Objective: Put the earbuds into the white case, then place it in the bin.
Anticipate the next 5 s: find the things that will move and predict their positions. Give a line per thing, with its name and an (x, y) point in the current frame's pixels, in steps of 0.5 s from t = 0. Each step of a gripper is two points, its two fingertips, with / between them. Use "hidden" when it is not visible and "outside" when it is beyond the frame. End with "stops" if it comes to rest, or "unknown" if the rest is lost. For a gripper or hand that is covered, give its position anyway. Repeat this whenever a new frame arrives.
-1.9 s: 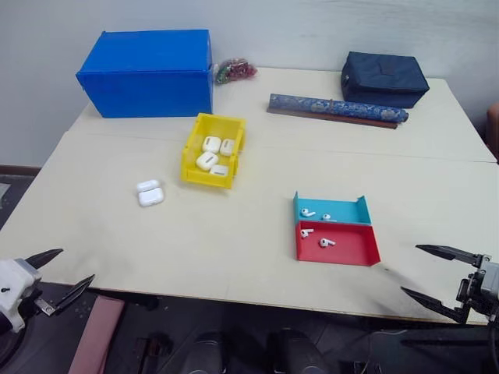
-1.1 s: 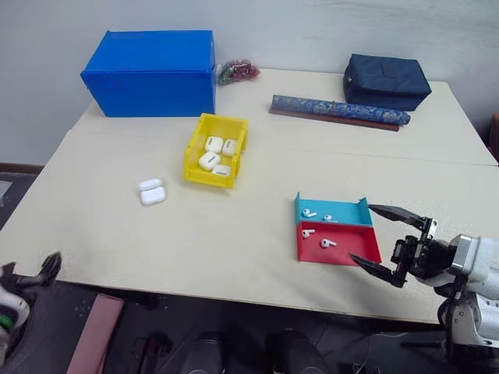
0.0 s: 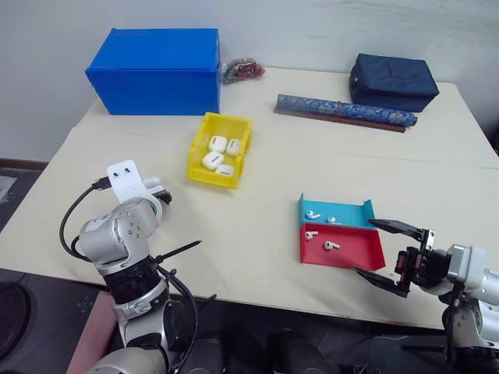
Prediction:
white earbud charging case: (154, 191) (153, 189) (154, 188) (152, 192) (182, 178) (271, 211) (265, 224) (260, 229) (257, 233) stops
left gripper: (137, 192)/(168, 194) (139, 191)/(169, 191) (142, 190)/(170, 188) (141, 194)/(166, 192) (170, 174)/(199, 186) (279, 195)/(286, 234) (276, 208)/(279, 249) (268, 213)/(274, 251) (265, 217)/(271, 256) stops
right gripper: (367, 221)/(353, 268) (371, 227)/(355, 272) (372, 227)/(355, 273) (372, 226)/(354, 271) (382, 227)/(367, 270) (430, 254)/(409, 288) (352, 237)/(347, 257) (331, 234)/(328, 252) (329, 236)/(326, 253) (327, 238)/(324, 253) (326, 239)/(323, 249)

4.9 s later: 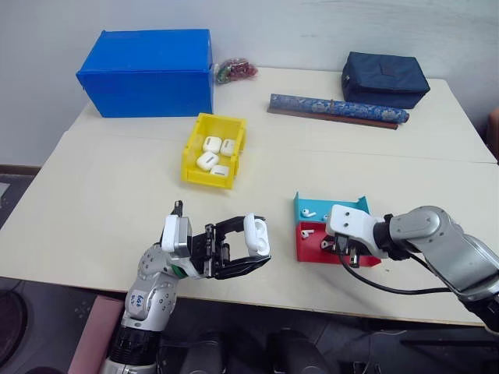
white earbud charging case: (257, 235) (257, 232) (273, 216) (280, 209) (282, 210) (285, 214) (281, 217) (253, 219) (242, 218) stops
white earbud: (327, 244) (331, 245) (348, 183) (313, 182) (297, 188) (296, 197) (289, 209) (260, 212) (247, 211) stops
left gripper: (265, 219)/(271, 257) (266, 215)/(272, 255) (285, 199)/(288, 241) (285, 194)/(295, 235) (285, 195)/(297, 236) (285, 199)/(299, 242) (284, 201)/(294, 245) (262, 205)/(267, 242) (252, 205)/(256, 239) stops
right gripper: (325, 239)/(322, 249) (329, 240)/(327, 249) (345, 176)/(340, 189) (311, 172)/(304, 187) (295, 178)/(288, 194) (294, 188)/(288, 203) (304, 184)/(293, 222) (428, 238)/(398, 263) (420, 214)/(397, 236) (355, 192)/(347, 209) (337, 202)/(332, 213)

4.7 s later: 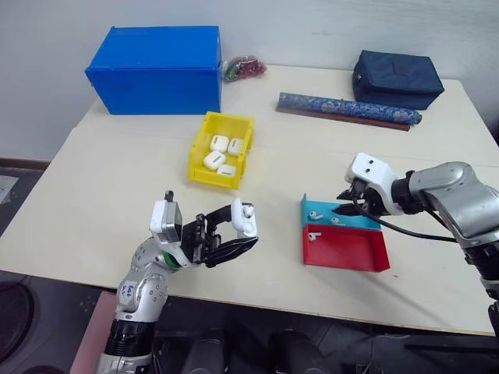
white earbud charging case: (244, 218) (244, 219) (245, 220) (245, 220) (246, 217) (250, 211) (266, 184) (269, 184) (268, 185) (266, 183) (268, 201)
white earbud: (248, 211) (248, 211) (248, 212) (248, 211) (250, 209) (255, 203) (271, 176) (274, 177) (273, 178) (271, 176) (272, 193)
white earbud: (337, 221) (337, 221) (337, 221) (338, 220) (340, 215) (347, 188) (315, 160) (280, 185) (275, 187) (272, 191) (274, 209)
left gripper: (253, 205)/(258, 238) (252, 205)/(259, 239) (252, 206)/(259, 239) (252, 205)/(260, 239) (253, 202)/(262, 237) (259, 196)/(267, 232) (275, 170)/(281, 204) (279, 171)/(284, 205) (278, 173)/(284, 206) (274, 170)/(281, 203) (275, 186)/(281, 222)
right gripper: (337, 198)/(332, 210) (337, 204)/(332, 215) (336, 210)/(333, 221) (336, 215)/(333, 223) (339, 211)/(336, 219) (346, 184)/(342, 192) (310, 155)/(310, 165) (278, 178)/(276, 189) (274, 182)/(271, 192) (278, 177)/(276, 196) (336, 196)/(334, 219)

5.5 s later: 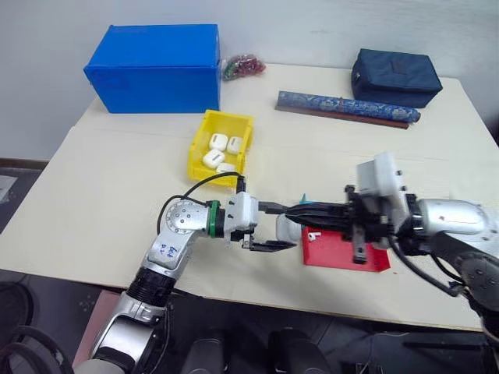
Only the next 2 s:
white earbud charging case: (288, 228) (276, 224) (211, 140) (222, 148) (223, 153)
left gripper: (293, 210)/(297, 245) (282, 207)/(285, 241) (204, 133)/(224, 148) (202, 125)/(225, 144) (185, 139)/(209, 164)
right gripper: (285, 210)/(285, 215) (310, 227)/(310, 231) (419, 199)/(384, 222) (406, 208)/(371, 237) (404, 216)/(371, 248)

